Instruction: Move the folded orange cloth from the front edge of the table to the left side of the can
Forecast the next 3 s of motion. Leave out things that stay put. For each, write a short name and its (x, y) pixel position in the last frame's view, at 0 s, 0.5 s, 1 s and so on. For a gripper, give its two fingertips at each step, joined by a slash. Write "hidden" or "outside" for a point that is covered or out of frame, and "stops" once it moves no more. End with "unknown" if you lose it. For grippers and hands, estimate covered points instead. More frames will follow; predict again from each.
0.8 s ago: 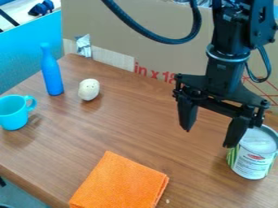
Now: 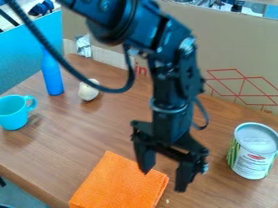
folded orange cloth: (118, 186) (118, 186) (119, 186) (130, 173) (161, 149) (175, 139) (176, 138)
black robot gripper: (145, 173)/(179, 191) (134, 188)/(165, 205) (127, 194)/(158, 206) (136, 178)/(167, 192) (165, 152)/(194, 165) (172, 128)/(200, 138) (162, 99)/(190, 108)

